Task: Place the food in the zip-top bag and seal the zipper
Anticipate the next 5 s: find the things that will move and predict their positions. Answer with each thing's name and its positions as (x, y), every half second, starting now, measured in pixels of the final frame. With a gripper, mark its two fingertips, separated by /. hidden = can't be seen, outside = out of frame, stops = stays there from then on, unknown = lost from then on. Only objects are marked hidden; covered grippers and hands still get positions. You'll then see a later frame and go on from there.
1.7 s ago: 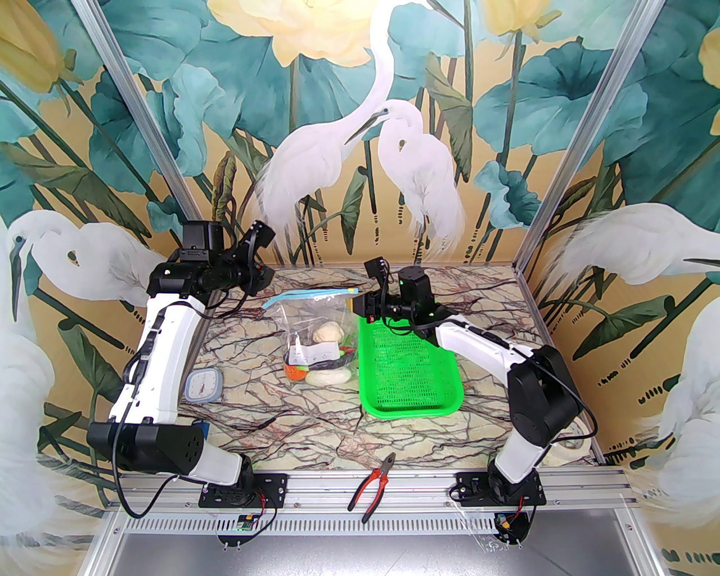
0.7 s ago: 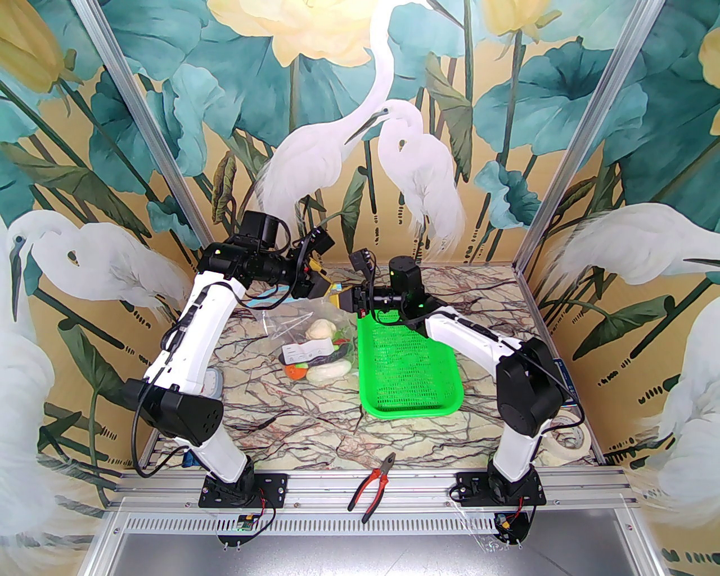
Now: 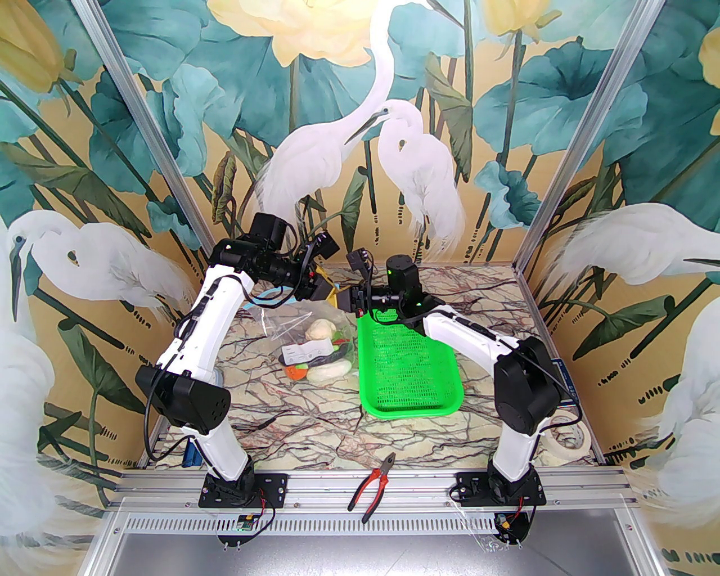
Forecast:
clear zip-top bag with blue zipper: (309, 336) (309, 336) (308, 336) (309, 336) (310, 334) (312, 332) (316, 330) (319, 328) stops
left gripper: (331, 282)/(334, 290) (332, 285)/(334, 291) (333, 288)/(333, 291) (323, 287)/(323, 290) (317, 287)/(317, 290) (312, 287)/(312, 290) (306, 286)/(306, 290) (301, 285)/(301, 289) (295, 284)/(295, 287) (288, 282)/(288, 285) (282, 280)/(282, 283)
right gripper: (327, 299)/(327, 296) (327, 299)/(327, 296) (326, 299)/(326, 296) (329, 299)/(329, 296) (333, 299)/(333, 296) (339, 299)/(339, 295) (348, 298)/(348, 295) (352, 298)/(352, 294) (353, 297)/(353, 294) stops

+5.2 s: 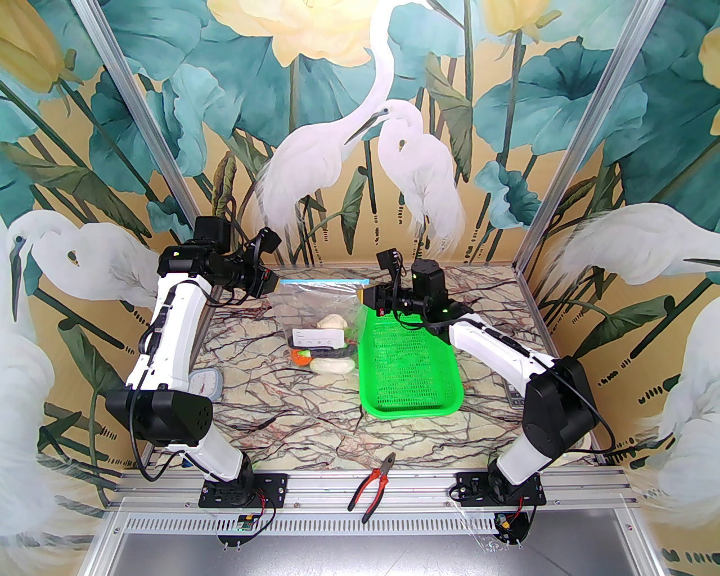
clear zip-top bag with blue zipper: (322, 325) (320, 324) (315, 324) (303, 340) (312, 358) (321, 355) stops
white toy radish: (333, 364) (333, 364) (331, 362) (320, 378) (326, 399) (331, 385) (330, 367) (331, 358) stops
orange toy fruit: (300, 357) (301, 357) (299, 355) (285, 369) (291, 392) (298, 379) (299, 364) stops
purple toy eggplant: (333, 351) (333, 350) (330, 349) (322, 365) (328, 384) (330, 368) (327, 353) (326, 349) stops
cream toy cauliflower: (333, 326) (332, 326) (327, 326) (318, 340) hidden hidden hidden hidden hidden hidden hidden
left gripper: (279, 279)/(279, 282) (275, 282)/(275, 285) (269, 287)/(269, 290) (253, 305)/(253, 308) (268, 319)/(268, 322) (289, 306)/(289, 310) (298, 306)/(298, 311) (298, 295)/(300, 306) (266, 281)/(270, 294) (266, 290)/(271, 303) (266, 299)/(272, 312)
right gripper: (358, 295)/(358, 291) (352, 293)/(352, 290) (343, 294)/(343, 290) (332, 314)/(332, 311) (335, 316)/(335, 312) (343, 302)/(343, 297) (339, 303)/(340, 289) (387, 286)/(390, 272) (431, 328)/(438, 314) (440, 326)/(448, 310) (449, 323)/(458, 307)

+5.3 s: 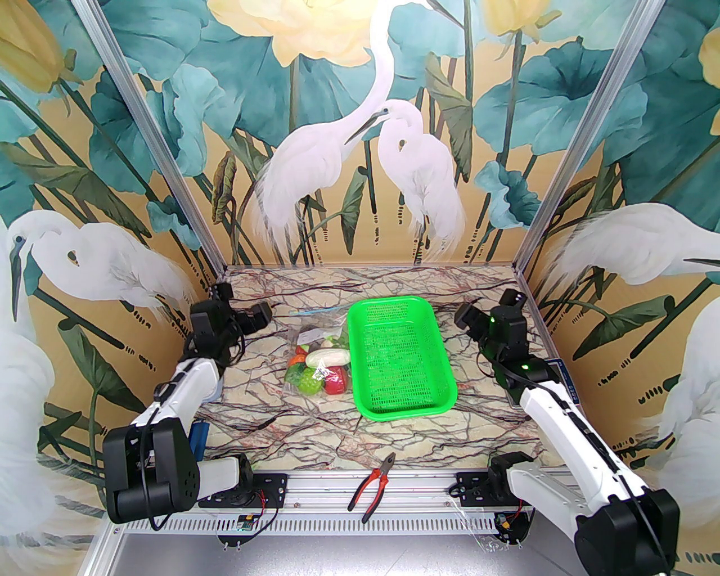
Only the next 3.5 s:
left gripper: (267, 304)/(272, 317) (273, 323)/(278, 338) (280, 343)/(285, 359) (281, 338)/(285, 354) (281, 334)/(286, 348) (281, 328)/(285, 343) stops
right gripper: (454, 322)/(465, 305) (458, 329)/(467, 313) (461, 336)/(470, 321) (460, 338)/(468, 322) stops

